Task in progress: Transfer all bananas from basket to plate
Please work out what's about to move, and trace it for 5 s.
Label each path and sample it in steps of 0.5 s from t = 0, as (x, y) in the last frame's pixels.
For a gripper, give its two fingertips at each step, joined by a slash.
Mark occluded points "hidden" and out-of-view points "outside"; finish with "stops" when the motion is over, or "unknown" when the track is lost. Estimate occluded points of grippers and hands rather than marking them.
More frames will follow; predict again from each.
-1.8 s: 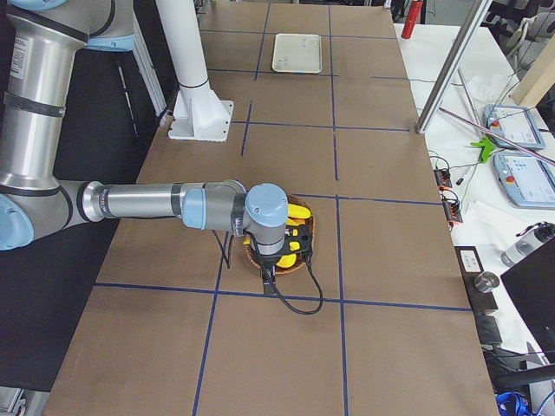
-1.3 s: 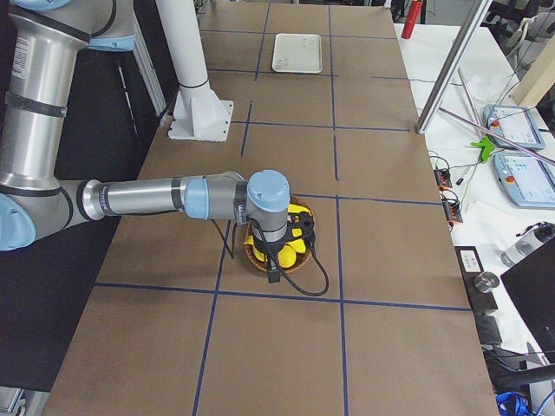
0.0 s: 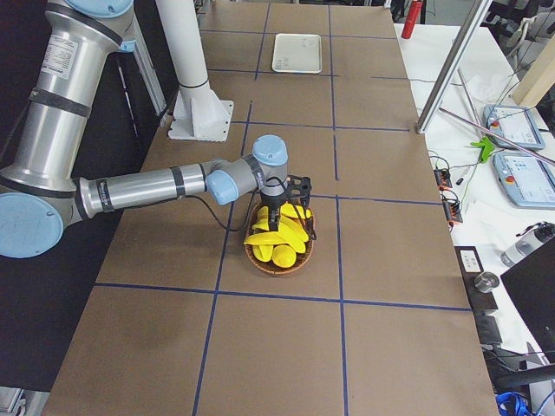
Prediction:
yellow banana: (283, 234) (283, 234) (283, 234) (282, 235) (282, 236) (281, 236) (284, 227) (290, 190) (296, 153) (300, 113) (300, 91)
robot's left gripper: outside outside outside outside outside outside outside outside/(293, 1) outside/(308, 1) (314, 6)/(310, 10) (305, 30)/(309, 32)
robot's right gripper: (277, 209)/(276, 230) (276, 216)/(274, 235) (275, 220)/(273, 237) (275, 224)/(273, 239) (273, 230)/(272, 238) (273, 230)/(272, 239) (275, 221)/(274, 230) (281, 188)/(281, 198) (288, 149)/(290, 158) (292, 106)/(293, 115) (288, 83)/(288, 91)

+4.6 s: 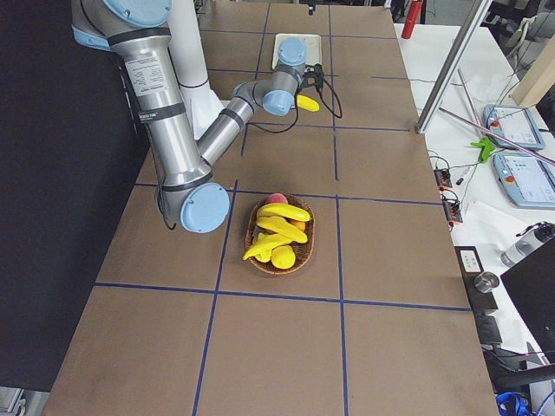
yellow banana: (301, 102) (299, 87) (298, 72) (298, 66) (298, 64) (297, 63) (296, 62) (296, 62) (296, 61) (295, 51) (295, 43)
robot's left gripper: (311, 12)/(309, 16) (304, 35)/(310, 35) (299, 49)/(311, 48) (294, 58)/(307, 57) (290, 65)/(302, 65) (292, 67)/(301, 67) (293, 68)/(300, 68) (294, 68)/(299, 68) (295, 68)/(300, 68) (302, 61)/(306, 62) (301, 47)/(305, 49)
robot's right gripper: (291, 98)/(292, 106) (286, 78)/(287, 86) (283, 66)/(284, 74) (284, 61)/(285, 70) (284, 57)/(284, 66) (283, 55)/(283, 64) (281, 55)/(281, 64) (281, 54)/(281, 64) (281, 50)/(281, 72) (292, 76)/(290, 97) (301, 102)/(300, 121)

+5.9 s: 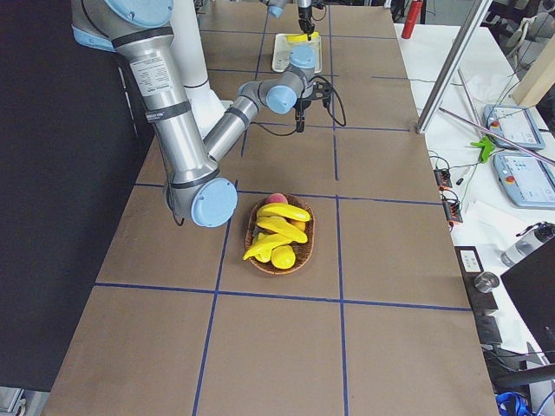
curved yellow banana: (284, 211) (284, 211) (284, 211) (284, 211) (284, 211) (284, 212) (283, 212) (282, 212) (282, 202) (282, 180) (287, 150)
robot's left gripper: (304, 41)/(307, 43) (304, 32)/(312, 35) (308, 26)/(316, 27) (308, 26)/(316, 27) (308, 26)/(316, 27) (308, 26)/(316, 27) (308, 26)/(315, 27) (308, 26)/(315, 27) (308, 26)/(315, 27) (308, 26)/(315, 27) (309, 33)/(315, 33)
robot's right gripper: (299, 112)/(299, 131) (299, 116)/(299, 135) (285, 150)/(288, 170) (279, 184)/(282, 202) (277, 196)/(279, 209) (274, 201)/(276, 214) (271, 207)/(273, 218) (268, 209)/(270, 219) (269, 209)/(270, 216) (268, 186)/(270, 193) (277, 146)/(279, 155)

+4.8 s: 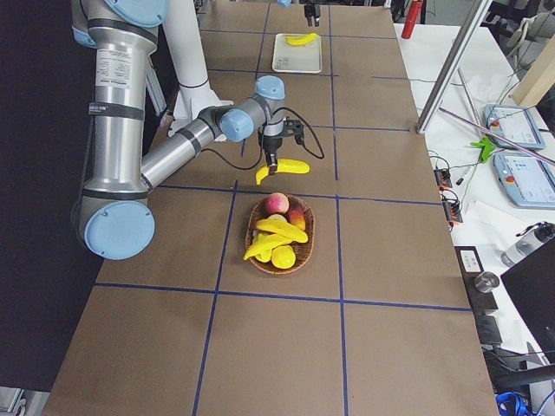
curved yellow banana: (283, 168) (291, 129) (296, 107) (297, 97) (299, 87) (297, 85) (297, 85) (297, 84) (297, 84) (300, 81) (303, 76)
robot's left gripper: (308, 29)/(314, 29) (311, 40)/(317, 39) (312, 61)/(318, 57) (309, 73)/(315, 67) (301, 83)/(308, 76) (297, 88)/(304, 82) (292, 91)/(298, 86) (293, 92)/(298, 89) (296, 92)/(298, 90) (296, 92)/(299, 90) (303, 83)/(306, 82)
robot's right gripper: (270, 164)/(272, 172) (282, 124)/(284, 132) (285, 99)/(287, 107) (288, 86)/(288, 95) (284, 81)/(285, 90) (281, 80)/(282, 89) (281, 80)/(281, 89) (281, 80)/(281, 89) (281, 77)/(281, 89) (281, 71)/(281, 92) (288, 91)/(286, 112)

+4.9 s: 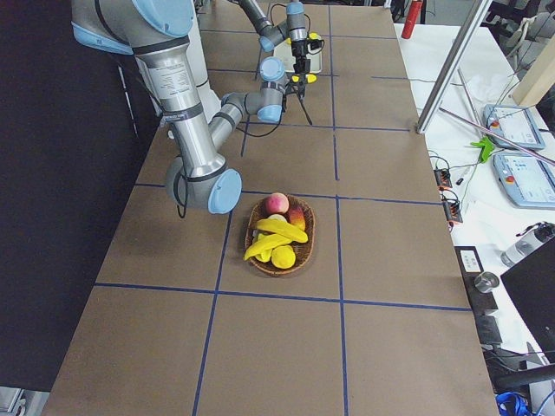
curved yellow banana: (304, 78) (302, 66) (301, 53) (300, 43) stops
robot's left gripper: (301, 86)/(304, 85) (307, 67)/(311, 67) (307, 51)/(310, 52) (305, 44)/(309, 46) (306, 33)/(315, 36) (305, 33)/(313, 36) (295, 48)/(301, 52) (294, 51)/(300, 55) stops
robot's right gripper: (286, 86)/(285, 107) (297, 105)/(294, 125) (298, 107)/(295, 127) (298, 107)/(295, 127) (298, 108)/(295, 127) (296, 126)/(295, 146) (286, 166)/(289, 187) (278, 193)/(284, 214) (277, 202)/(282, 222) (273, 210)/(274, 229) (268, 212)/(267, 230)

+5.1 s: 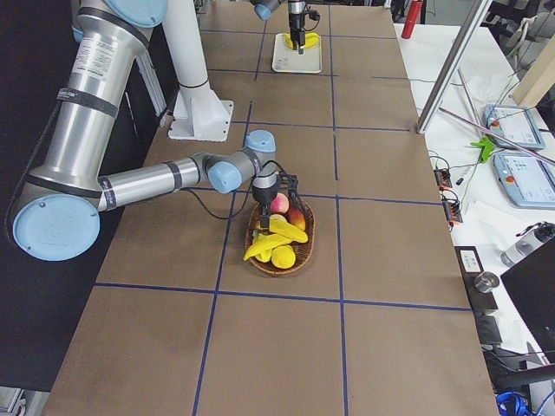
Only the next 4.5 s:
yellow banana: (283, 229) (284, 229) (285, 230) (287, 220) (290, 206) (296, 180) (305, 142) (304, 119) (301, 100) (298, 81)
robot's left gripper: (293, 52)/(299, 56) (293, 52)/(299, 56) (293, 52)/(299, 56) (293, 52)/(298, 56) (293, 51)/(298, 55) (293, 52)/(298, 55) (294, 54)/(299, 57) (292, 63)/(300, 65) (293, 67)/(305, 66) (294, 72)/(307, 70)
robot's right gripper: (267, 213)/(266, 230) (265, 218)/(264, 233) (265, 225)/(265, 237) (266, 227)/(265, 235) (268, 213)/(268, 221) (276, 182)/(276, 190) (288, 143)/(290, 151) (291, 110)/(292, 118) (286, 88)/(288, 96) (281, 81)/(282, 89)

